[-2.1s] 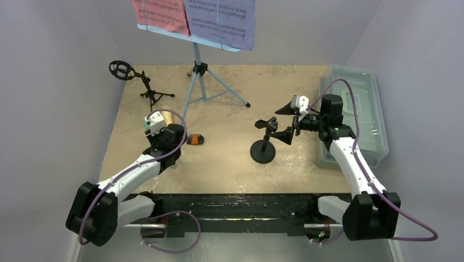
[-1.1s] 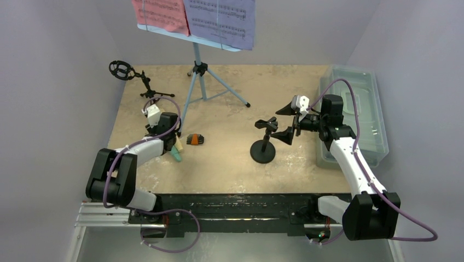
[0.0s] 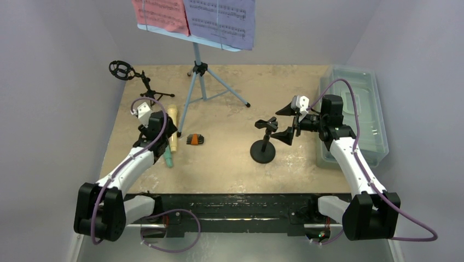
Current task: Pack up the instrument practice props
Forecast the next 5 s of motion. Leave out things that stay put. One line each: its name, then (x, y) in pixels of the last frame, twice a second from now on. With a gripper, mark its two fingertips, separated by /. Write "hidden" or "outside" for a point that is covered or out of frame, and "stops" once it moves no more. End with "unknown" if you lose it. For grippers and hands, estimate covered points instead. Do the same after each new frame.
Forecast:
robot's left gripper: (158, 132)/(169, 125) (175, 137)/(188, 131) (207, 142)/(219, 146) (233, 147)/(243, 162) (255, 130)/(264, 144) (266, 129)/(272, 140) (269, 130)/(272, 135) (268, 130)/(270, 133) (259, 124)/(261, 126) (253, 122)/(255, 124) (251, 122)/(253, 124)
robot's right gripper: (270, 135)/(275, 114) (271, 135)/(276, 114) (271, 137)/(276, 116) (272, 138)/(276, 117) (273, 141)/(277, 120) (275, 140)/(280, 120) (275, 140)/(280, 120) (274, 142)/(277, 123) (261, 151)/(260, 134) (257, 146)/(257, 145) (258, 147)/(257, 144)

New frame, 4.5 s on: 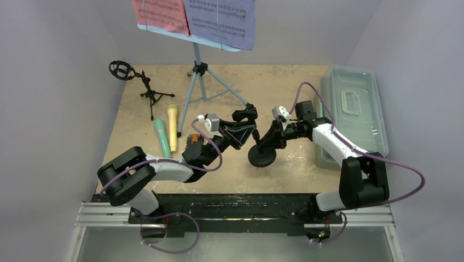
robot's left gripper: (253, 122)/(255, 124) (251, 121)/(253, 124) (250, 121)/(252, 123) (249, 120)/(251, 122) (233, 128)/(243, 141) (229, 141)/(237, 155) (237, 142)/(246, 155) (247, 139)/(254, 150) (249, 137)/(253, 142) (249, 136)/(251, 137) (243, 132)/(255, 131)
robot's right gripper: (257, 146)/(257, 145) (258, 148)/(257, 144) (252, 151)/(250, 145) (248, 149)/(248, 147) (248, 148)/(248, 145) (249, 151)/(249, 149) (249, 153)/(249, 151) (249, 155)/(248, 152) (249, 155)/(248, 152) (247, 151)/(247, 148) (247, 143)/(247, 141)

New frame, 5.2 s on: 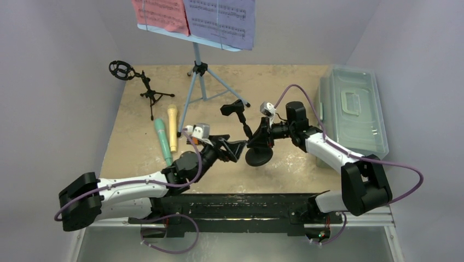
black round-base microphone stand: (249, 135) (250, 138) (250, 138) (252, 134) (254, 131) (254, 139) (255, 144) (255, 144) (255, 144) (244, 145) (229, 146)
robot's left gripper: (229, 134)/(246, 140) (241, 131)/(253, 142) (247, 129)/(254, 135) (250, 127)/(253, 127) (243, 129)/(253, 127) (221, 130)/(236, 138) (228, 127)/(240, 142) (245, 135)/(256, 151) (250, 132)/(258, 141) (253, 136)/(255, 139) (236, 139)/(239, 141)
robot's right gripper: (247, 145)/(247, 142) (247, 149)/(246, 146) (247, 149)/(246, 147) (248, 145)/(248, 142) (248, 143)/(249, 141) (249, 145)/(249, 143) (251, 151)/(250, 148) (250, 151)/(250, 147) (250, 151)/(250, 148) (251, 154)/(249, 144) (252, 156)/(249, 136)

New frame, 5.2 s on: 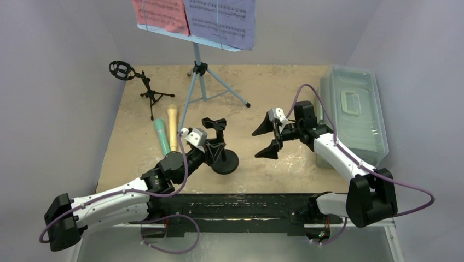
black round-base microphone stand: (221, 147) (197, 144) (174, 141) (156, 134) (141, 127) (133, 123) stops
robot's left gripper: (221, 139)/(224, 142) (197, 137)/(201, 139) (173, 134)/(178, 135) (160, 130)/(165, 130) (133, 125)/(138, 124) (124, 119)/(128, 117) (128, 115)/(135, 112) (124, 117)/(142, 108) (137, 128)/(155, 117) (158, 133)/(175, 127) (179, 135)/(195, 135)

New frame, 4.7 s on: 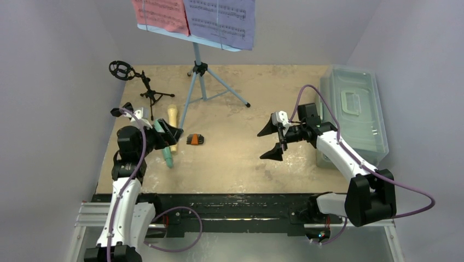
robot's left gripper: (165, 133)/(182, 130) (185, 135)/(201, 136) (194, 128)/(211, 131) (198, 124)/(213, 128) (205, 125)/(221, 131) (210, 124)/(226, 133) (211, 122)/(227, 132) (210, 122)/(227, 132) (210, 118)/(228, 129) (212, 119)/(229, 130) (211, 115)/(229, 127)

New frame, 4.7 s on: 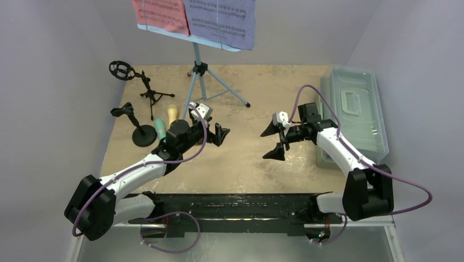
blue tripod music stand with sheet music: (198, 62) (198, 62) (198, 62) (198, 62) (199, 62) (207, 63) (217, 66) (223, 68) stops
orange and black hex key set: (195, 139) (195, 139) (195, 139) (195, 139) (195, 139) (200, 139) (209, 139) (214, 139) stops
robot's left gripper: (212, 118)/(229, 129) (211, 114)/(229, 126) (206, 107)/(224, 117) (183, 92)/(200, 95) (192, 92)/(194, 92) (201, 93)/(202, 94) (211, 98)/(213, 99) (215, 104)/(217, 104) (211, 110)/(222, 112) (195, 115)/(215, 118) (183, 123)/(204, 128)
robot's right gripper: (263, 156)/(261, 136) (263, 156)/(261, 135) (263, 156)/(261, 136) (263, 156)/(261, 136) (263, 157)/(261, 136) (263, 157)/(261, 137) (263, 157)/(261, 136) (263, 157)/(261, 136) (264, 156)/(262, 136) (268, 154)/(267, 133) (275, 148)/(278, 126)

